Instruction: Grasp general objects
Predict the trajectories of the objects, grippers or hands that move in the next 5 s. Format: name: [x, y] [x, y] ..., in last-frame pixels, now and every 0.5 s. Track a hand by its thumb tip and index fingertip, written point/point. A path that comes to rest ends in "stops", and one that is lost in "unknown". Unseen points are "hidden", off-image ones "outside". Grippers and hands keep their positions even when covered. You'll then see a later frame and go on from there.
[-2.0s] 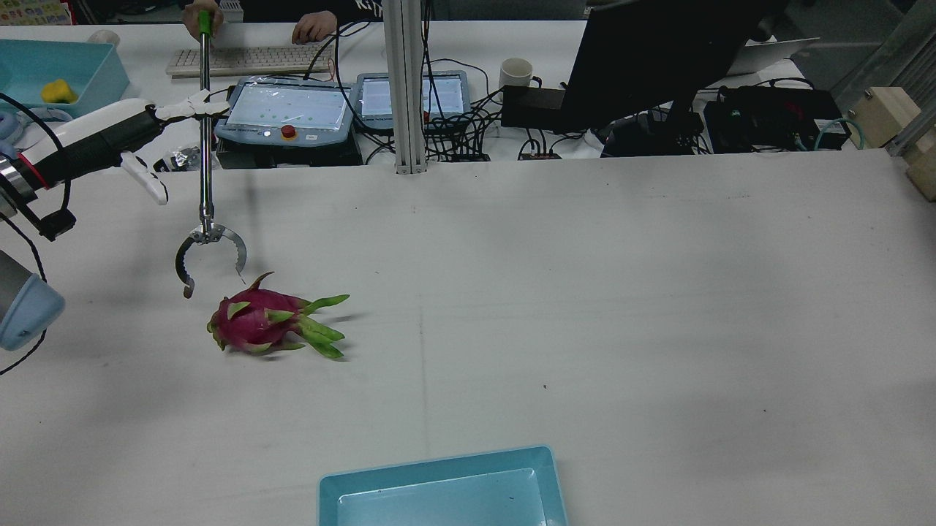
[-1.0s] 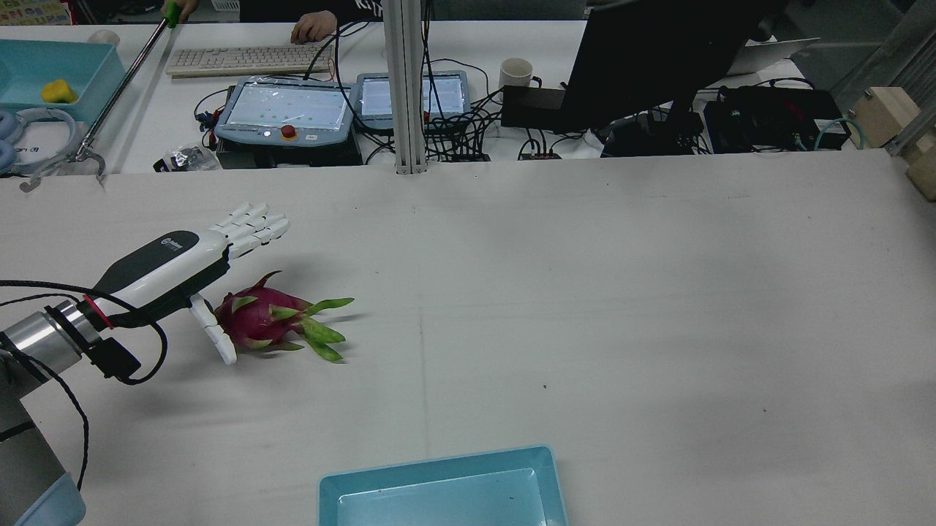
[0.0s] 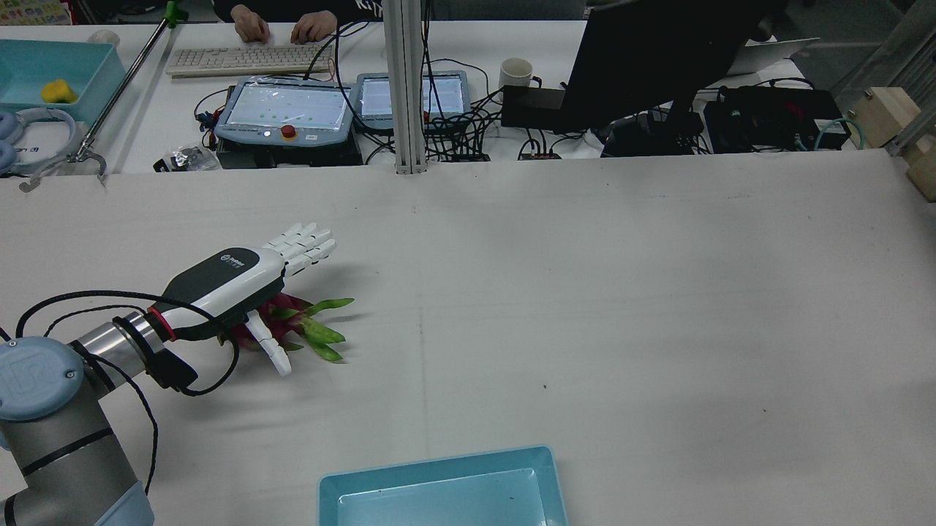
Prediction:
white five-fingered robot hand: [285, 371]/[333, 244] [282, 364]/[333, 245] [278, 358]/[333, 245] [274, 351]/[333, 245] [266, 347]/[327, 243] [267, 345]/[322, 245] [270, 345]/[318, 245] [271, 343]/[313, 245] [268, 341]/[309, 250] [257, 344]/[323, 255] [247, 343]/[328, 256]

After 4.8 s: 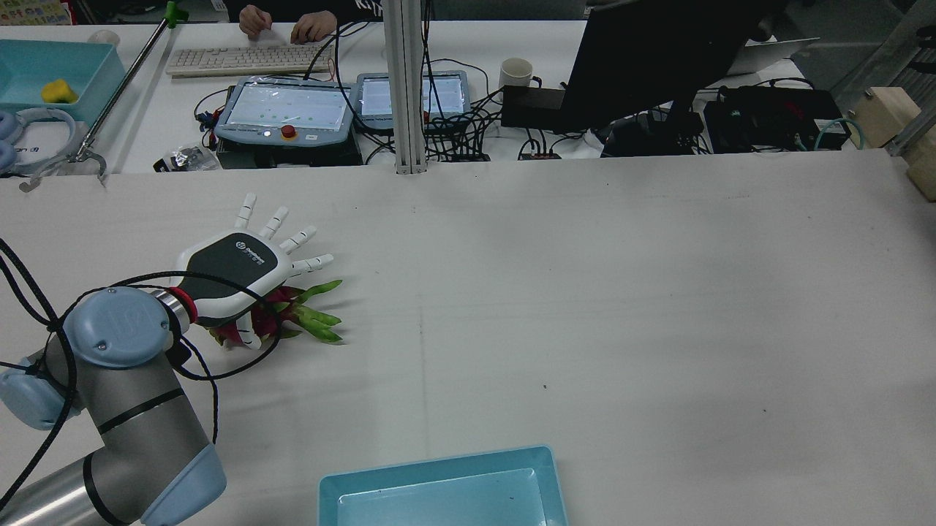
pink dragon fruit: [263, 314] [265, 311] [267, 307] [269, 306] [271, 306] [273, 307] [289, 300] [326, 297] [374, 316] [461, 424] [485, 463]
white five-fingered robot hand: [250, 346]/[332, 259] [242, 337]/[321, 251] [233, 327]/[310, 244] [232, 324]/[298, 242] [244, 332]/[287, 247] [253, 339]/[278, 251] [281, 331]/[292, 252] [322, 327]/[326, 250] [364, 350]/[373, 265] [445, 466]/[462, 369] [468, 509]/[488, 409]

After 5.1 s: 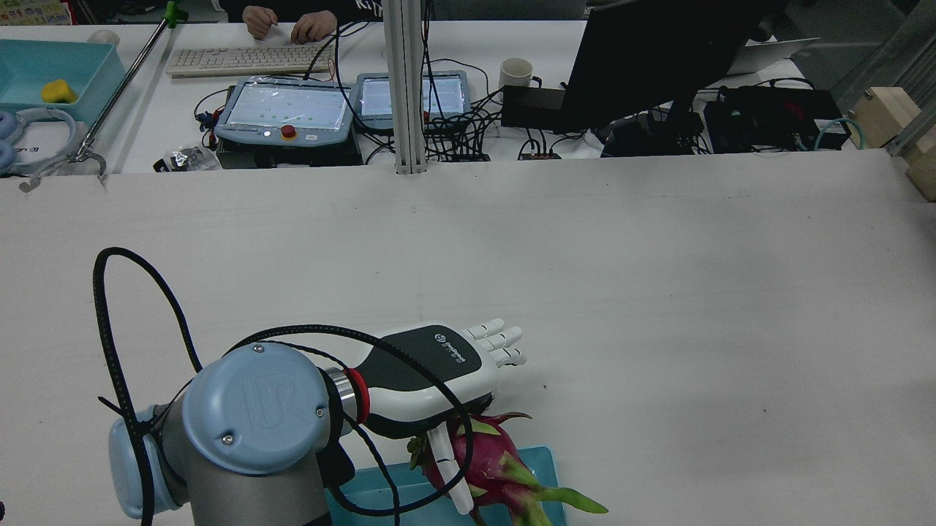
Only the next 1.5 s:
pink dragon fruit: [484, 465] [494, 508] [504, 516] [506, 516]
white five-fingered robot hand: [467, 511]/[487, 411] [445, 521]/[523, 388] [439, 520]/[531, 382] [417, 422]/[490, 290]

